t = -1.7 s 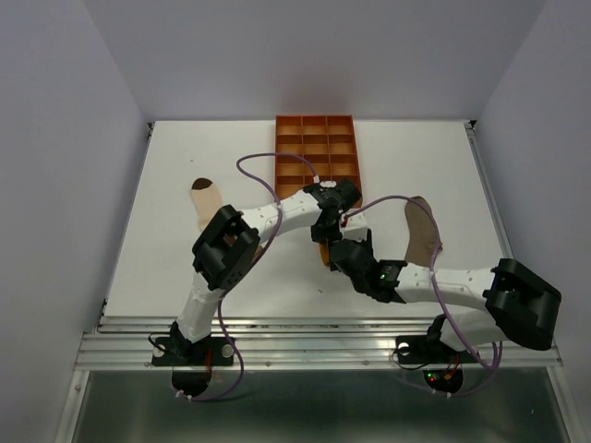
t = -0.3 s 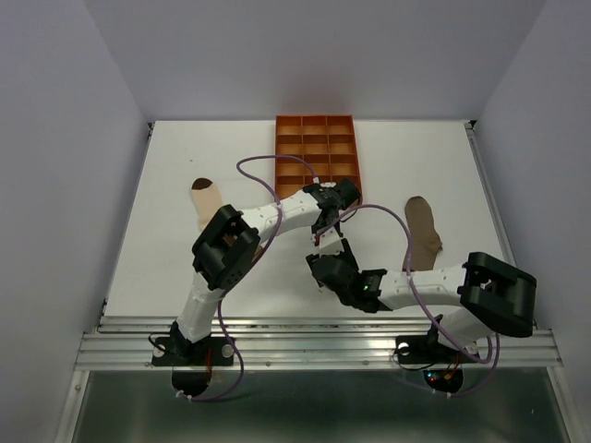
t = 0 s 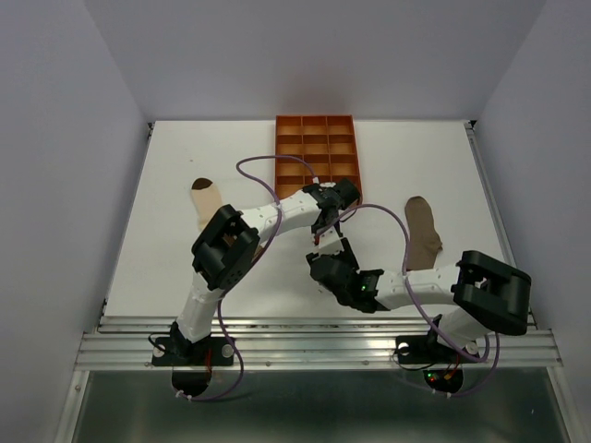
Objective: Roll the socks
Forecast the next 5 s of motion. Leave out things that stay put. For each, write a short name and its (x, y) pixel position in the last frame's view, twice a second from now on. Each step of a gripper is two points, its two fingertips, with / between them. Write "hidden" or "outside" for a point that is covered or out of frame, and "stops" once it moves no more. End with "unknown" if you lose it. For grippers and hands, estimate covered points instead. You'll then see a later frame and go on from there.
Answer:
mustard yellow sock: hidden hidden hidden (333, 246) (330, 246) (334, 243) (356, 205) (365, 162) (356, 165) (352, 166) (349, 168)
robot's left gripper: (325, 245)/(330, 245) (325, 245)/(330, 245) (325, 246)/(329, 245) (325, 245)/(330, 245) (322, 243)/(333, 242) (319, 230)/(333, 228) (287, 187)/(300, 182) (262, 171)/(275, 168) (269, 181)/(279, 180) (276, 183)/(279, 183) (275, 182)/(276, 182)
robot's right gripper: (320, 260)/(339, 251) (318, 257)/(336, 249) (321, 256)/(335, 250) (323, 255)/(332, 252) (328, 257)/(337, 255) (332, 254)/(340, 252) (354, 217)/(362, 216) (368, 168)/(377, 166) (360, 170)/(368, 167) (355, 170)/(363, 167) (354, 174)/(361, 170)

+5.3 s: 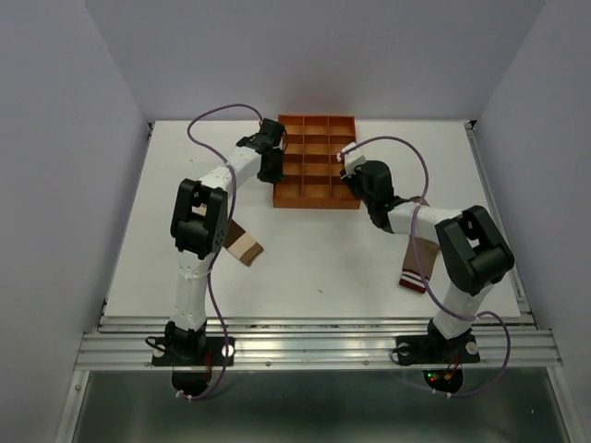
mustard yellow sock: (347, 172) (343, 181) (342, 185) stops
robot's right gripper: (354, 176)/(361, 172) (348, 184)/(354, 179) (341, 191)/(347, 187) (340, 193)/(345, 188) (339, 191)/(344, 186) (341, 191)/(345, 186) (345, 192)/(350, 188) (344, 194)/(348, 189) (342, 195)/(350, 186) (339, 195)/(352, 184) (340, 195)/(356, 184)

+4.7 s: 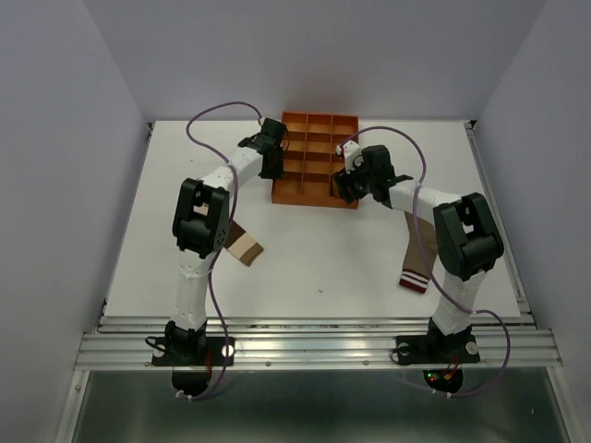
robot's right gripper: (339, 195)/(353, 184) (338, 195)/(354, 186) (335, 184)/(354, 176) (334, 186)/(352, 179) (333, 190)/(342, 185) (337, 190)/(342, 187) (338, 190)/(343, 187) (335, 192)/(344, 185) (334, 190)/(348, 181) (334, 173)/(356, 163) (346, 163)/(376, 160)

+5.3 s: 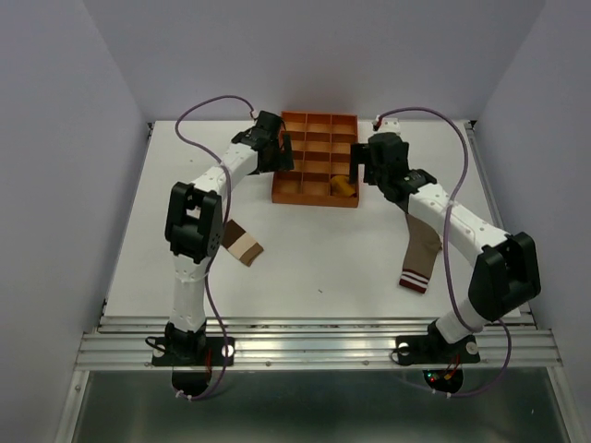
brown sock with maroon striped cuff: (421, 245) (421, 245) (421, 245) (421, 245) (412, 244) (384, 244) (349, 249) (339, 251) stops
robot's left gripper: (260, 172)/(287, 168) (240, 164)/(270, 156) (235, 193)/(263, 183) (236, 196)/(264, 186) (239, 200)/(266, 191) (241, 211)/(268, 202) (251, 229)/(278, 222) (248, 245)/(276, 237) (250, 246)/(277, 237) (251, 249)/(278, 240) (251, 251)/(278, 243)
robot's right gripper: (357, 168)/(387, 168) (392, 182)/(424, 192) (419, 215)/(445, 232) (397, 225)/(422, 240) (391, 229)/(415, 244) (357, 226)/(377, 244) (318, 225)/(336, 246) (311, 234)/(338, 238) (302, 295)/(325, 275) (304, 296)/(320, 278) (307, 291)/(316, 282)

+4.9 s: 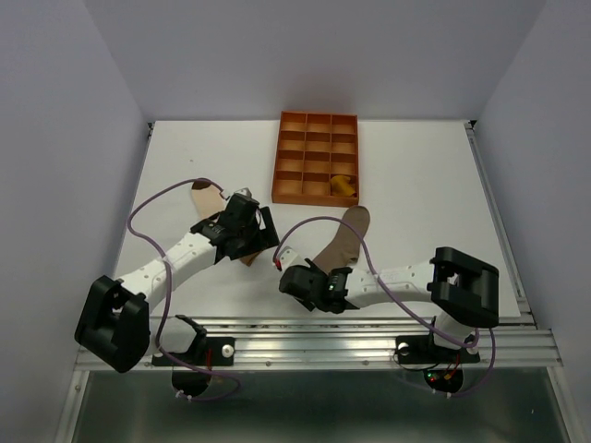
robot's left gripper: (251, 251)/(278, 242) (251, 252)/(279, 244) (257, 253)/(284, 246) (276, 254)/(302, 251) (286, 262)/(311, 260) (299, 260)/(321, 257) (310, 260)/(321, 259) (317, 259)/(317, 259) (311, 263)/(311, 263) (303, 272)/(303, 272) (303, 275)/(303, 275)
robot's right gripper: (307, 292)/(316, 281) (311, 287)/(312, 286) (313, 281)/(315, 280) (316, 276)/(318, 276) (322, 271)/(323, 272) (321, 272)/(322, 272) (322, 271)/(323, 272) (319, 268)/(327, 269) (316, 275)/(329, 267) (311, 290)/(323, 275) (305, 291)/(315, 276)

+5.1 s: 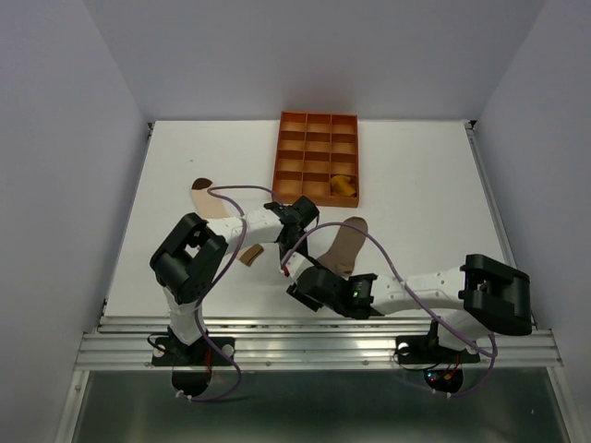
brown sock with maroon striped cuff: (339, 252) (338, 253) (336, 255) (338, 253) (344, 252) (345, 255) (351, 253) stops
robot's left gripper: (303, 275)/(303, 275) (302, 276)/(302, 276) (302, 277)/(302, 277) (300, 277)/(304, 276) (288, 265)/(304, 262) (288, 251)/(305, 245) (301, 260)/(318, 257) (309, 268)/(326, 267) (318, 270)/(330, 269) (331, 268)/(331, 268) (318, 267)/(318, 267)
robot's right gripper: (304, 291)/(314, 276) (304, 293)/(312, 279) (304, 286)/(308, 280) (308, 283)/(310, 281) (313, 281)/(315, 280) (318, 279)/(320, 278) (325, 277)/(326, 277) (331, 275)/(332, 276) (332, 275)/(333, 276) (332, 274)/(333, 275) (320, 272)/(330, 269)

